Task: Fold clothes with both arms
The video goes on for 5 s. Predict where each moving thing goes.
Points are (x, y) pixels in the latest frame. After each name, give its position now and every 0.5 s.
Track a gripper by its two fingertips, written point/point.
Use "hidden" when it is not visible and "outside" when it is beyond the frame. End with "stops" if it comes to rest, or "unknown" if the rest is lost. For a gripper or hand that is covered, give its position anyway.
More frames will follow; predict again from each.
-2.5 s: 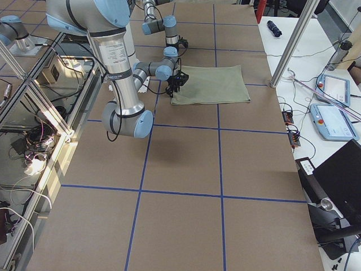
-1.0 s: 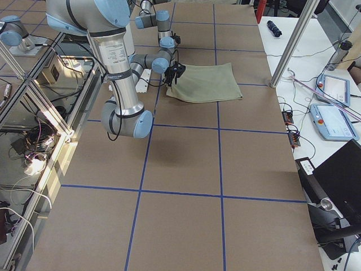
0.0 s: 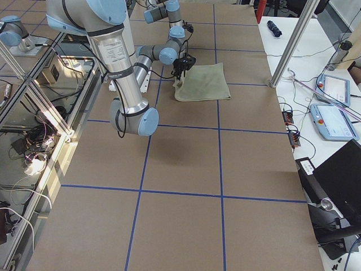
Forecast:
robot's left gripper: (181, 57)/(181, 58) (202, 56)/(202, 56) (212, 58)/(212, 58) (226, 48)/(229, 51) (230, 43)/(233, 49) (232, 36)/(234, 41) (233, 34)/(235, 39) (233, 33)/(235, 38) (233, 33)/(236, 38) (235, 31)/(237, 36) (238, 20)/(238, 26)
robot's right gripper: (178, 78)/(177, 79) (201, 81)/(200, 81) (215, 83)/(214, 83) (225, 84)/(222, 87) (228, 76)/(221, 85) (210, 71)/(206, 80) (207, 75)/(206, 83) (215, 79)/(214, 87) (227, 81)/(227, 90) (235, 81)/(235, 89) (239, 87)/(240, 97)

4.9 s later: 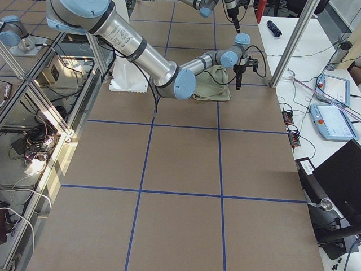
robot's left gripper: (238, 22)/(239, 27) (235, 5)/(233, 11) outside outside/(218, 1) outside/(211, 1) outside/(204, 0) outside stops
robot's right gripper: (239, 85)/(239, 95) (241, 111)/(244, 124) (231, 145)/(236, 162) (217, 161)/(221, 179) (214, 168)/(216, 186) (207, 174)/(207, 194) (204, 178)/(202, 199) (206, 171)/(201, 191) (206, 170)/(202, 190) (206, 173)/(202, 193) (205, 174)/(201, 194)

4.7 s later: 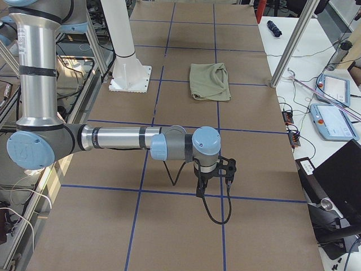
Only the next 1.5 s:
robot's right gripper: (206, 174)/(202, 194) (204, 175)/(200, 195) (198, 176)/(197, 197) (196, 177)/(195, 197)

